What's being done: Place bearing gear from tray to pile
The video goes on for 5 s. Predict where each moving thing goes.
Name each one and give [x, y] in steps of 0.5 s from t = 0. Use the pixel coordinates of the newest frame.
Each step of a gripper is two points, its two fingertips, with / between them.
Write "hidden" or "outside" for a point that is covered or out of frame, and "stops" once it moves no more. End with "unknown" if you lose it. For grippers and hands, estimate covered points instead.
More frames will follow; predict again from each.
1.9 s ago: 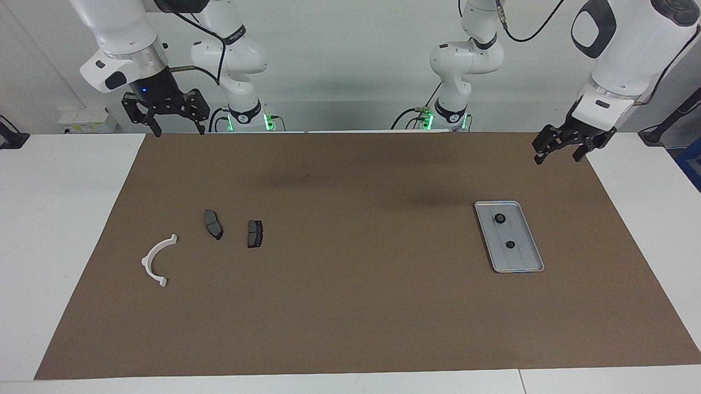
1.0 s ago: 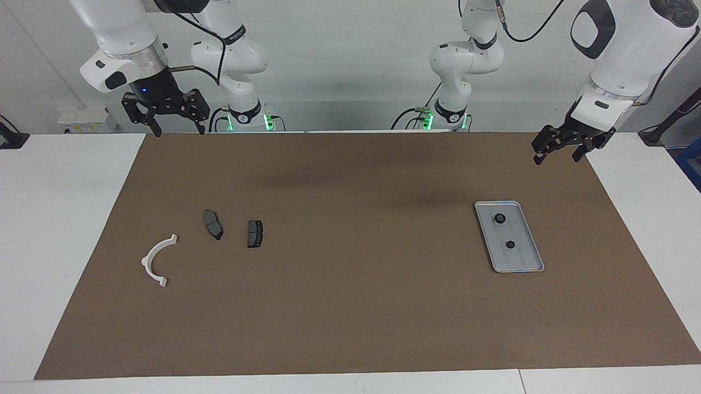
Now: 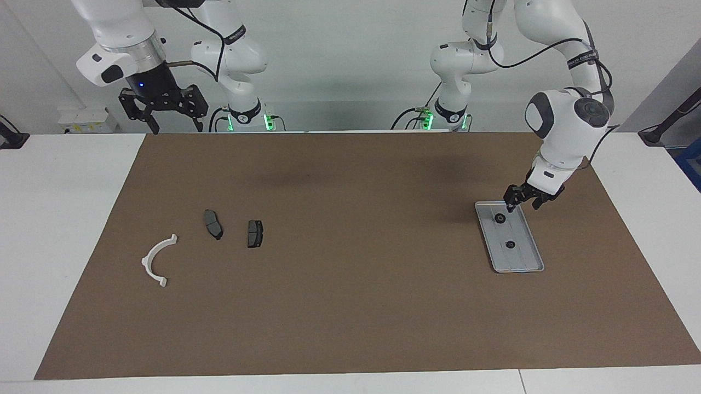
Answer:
larger black bearing gear: [499, 218] [499, 218] [499, 218] [499, 218] [499, 218] [498, 220] [423, 229] [382, 234] stops
robot's left gripper: [512, 210]/[535, 207] [498, 219]/[520, 215] [496, 223]/[513, 220] [495, 223]/[509, 220] [495, 223]/[508, 220] [496, 226]/[505, 223] [422, 233]/[431, 228] [380, 241]/[389, 236] [381, 241]/[390, 236] [395, 245]/[419, 232] [494, 243]/[523, 236]
robot's right gripper: [158, 131]/[199, 129] [157, 127]/[198, 125] [160, 126]/[202, 124] [162, 126]/[203, 124] [163, 127]/[204, 124] [164, 126]/[205, 124] [164, 126]/[205, 124] [164, 126]/[205, 124] [165, 126]/[206, 124] [169, 126]/[209, 123] [203, 122]/[240, 125]

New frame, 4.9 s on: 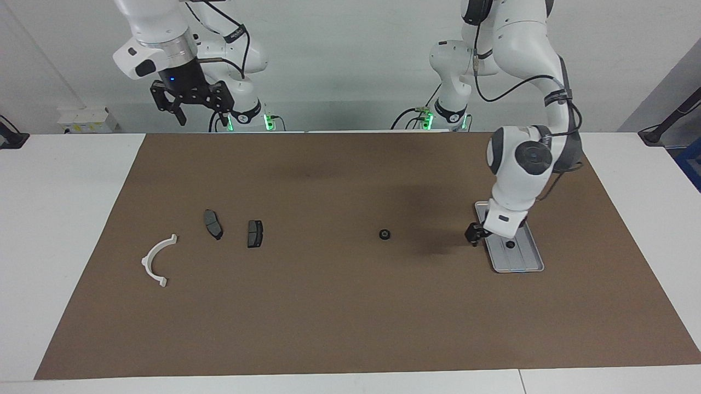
larger black bearing gear: [384, 234] [384, 234] [384, 234] [384, 234] [384, 234] [384, 234] [384, 234] [384, 234] [386, 234] [366, 226] [296, 221]
smaller black bearing gear: [510, 244] [510, 244] [510, 244] [510, 244] [510, 244] [510, 244] [510, 244] [513, 240] [509, 234] [484, 233] [436, 235]
robot's left gripper: [477, 244]/[505, 235] [517, 248]/[544, 241] [511, 250]/[528, 246] [506, 247]/[520, 243] [506, 248]/[520, 244] [506, 248]/[519, 245] [508, 248]/[514, 246] [513, 244]/[519, 242] [509, 236]/[516, 234] [492, 237]/[498, 234] [432, 235]/[438, 231]
robot's right gripper: [187, 123]/[226, 124] [270, 144]/[303, 151] [334, 181]/[364, 191] [360, 208]/[389, 219] [367, 223]/[395, 235] [374, 226]/[401, 237] [375, 232]/[400, 243] [376, 233]/[400, 244] [382, 236]/[395, 242] [373, 236]/[383, 241] [289, 208]/[303, 209]

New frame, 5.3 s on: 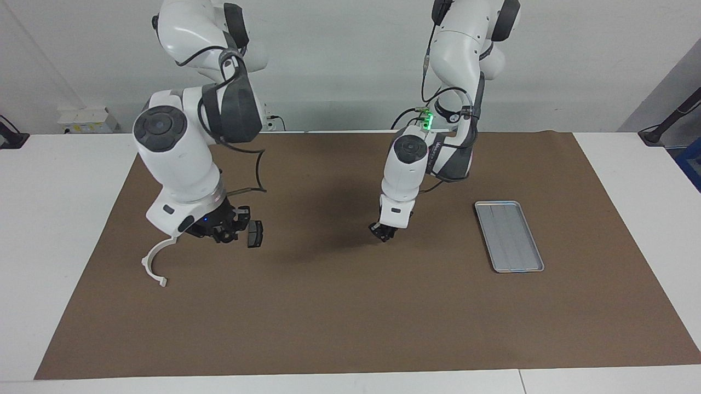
larger black bearing gear: [225, 235] [232, 262] [231, 270] [233, 274] stops
robot's left gripper: [384, 241]/[390, 238] [389, 246]/[394, 242] [387, 244]/[394, 240] [423, 240]/[445, 225] [519, 177]/[547, 166] [534, 162]/[563, 154] [530, 169]/[560, 161] stops
robot's right gripper: [220, 239]/[235, 237] [226, 266]/[239, 264] [225, 276]/[238, 274] [227, 279]/[239, 277] [243, 248]/[276, 248] [331, 198]/[361, 209] [369, 204]/[396, 219] [371, 220]/[396, 234] [376, 226]/[401, 240] [378, 231]/[397, 242] [385, 236]/[391, 239]

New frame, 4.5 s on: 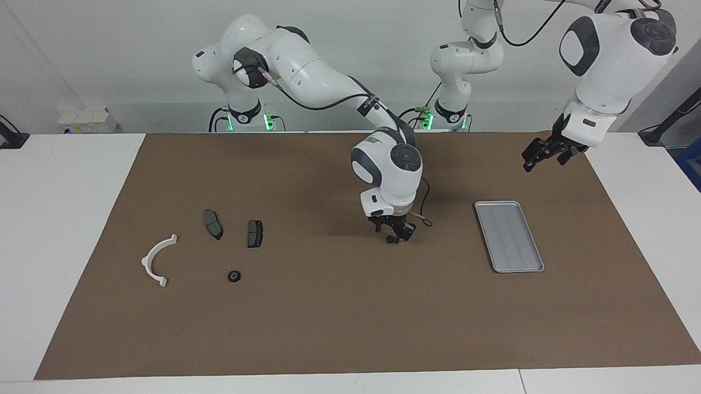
smaller black bearing gear: [389, 239] [379, 239] [367, 240] [286, 248] [209, 258] [190, 276] [198, 287] [202, 290] stops
robot's right gripper: [378, 231]/[397, 242] [385, 236]/[391, 239] [365, 238]/[372, 241] [288, 227]/[297, 229] [203, 256]/[213, 255] [186, 275]/[195, 273] [194, 287]/[202, 285] [197, 290]/[206, 289] [197, 276]/[223, 271] [186, 230]/[225, 224] [176, 206]/[218, 200]

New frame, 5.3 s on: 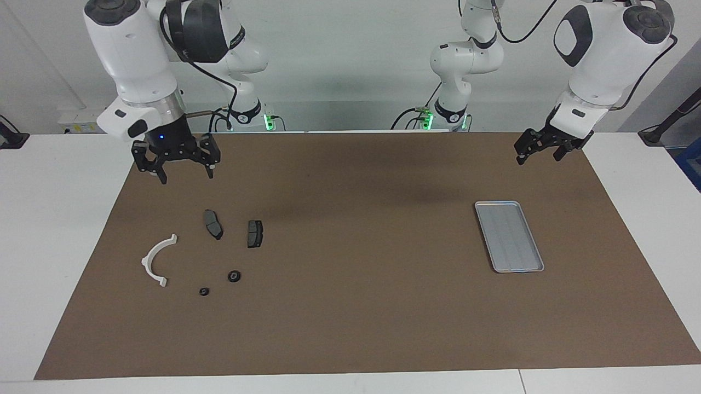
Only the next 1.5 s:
robot's right gripper: [166, 182]/[209, 177] [158, 138]/[199, 134] stops

